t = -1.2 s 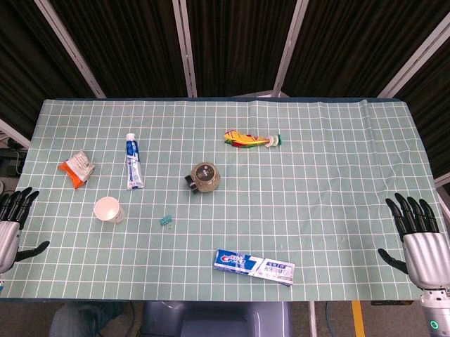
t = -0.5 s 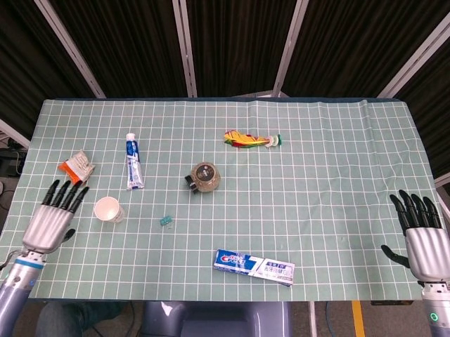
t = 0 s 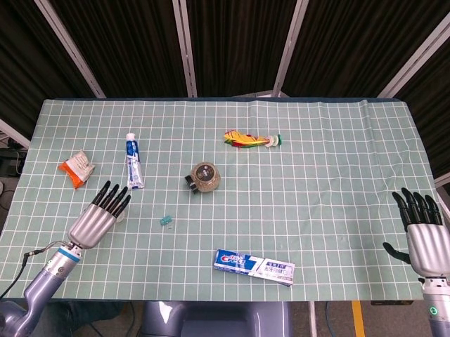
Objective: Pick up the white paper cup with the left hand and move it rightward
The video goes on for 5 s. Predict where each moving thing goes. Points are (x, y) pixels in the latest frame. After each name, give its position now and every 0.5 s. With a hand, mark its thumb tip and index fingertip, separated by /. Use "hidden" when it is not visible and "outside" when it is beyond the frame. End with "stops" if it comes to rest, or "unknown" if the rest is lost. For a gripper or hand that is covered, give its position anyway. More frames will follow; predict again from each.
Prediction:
white paper cup: (109, 210) (109, 210) (113, 210) (117, 208) (119, 203) (123, 198) (125, 196) (125, 196) (126, 196) (127, 196) (144, 197)
left hand: (112, 220)/(130, 196) (116, 220)/(129, 204) (116, 218)/(126, 203) (118, 215)/(122, 196) (121, 213)/(119, 188) (120, 216)/(123, 172) (118, 213)/(130, 178) (125, 210)/(139, 187) (130, 207)/(143, 188) (131, 206)/(143, 187) (148, 205)/(146, 182)

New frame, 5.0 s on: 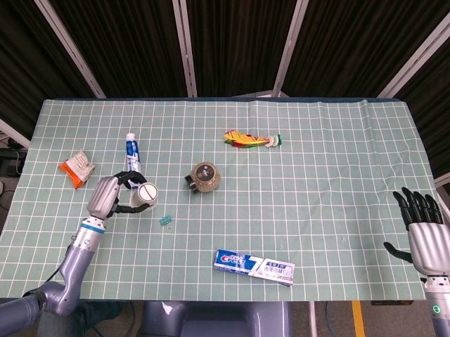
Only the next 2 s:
white paper cup: (144, 197) (158, 207) (164, 215) (165, 220) (165, 222)
left hand: (148, 205)/(146, 182) (157, 213)/(154, 191) (164, 221)/(163, 194) (153, 224)/(150, 183) (129, 219)/(120, 167)

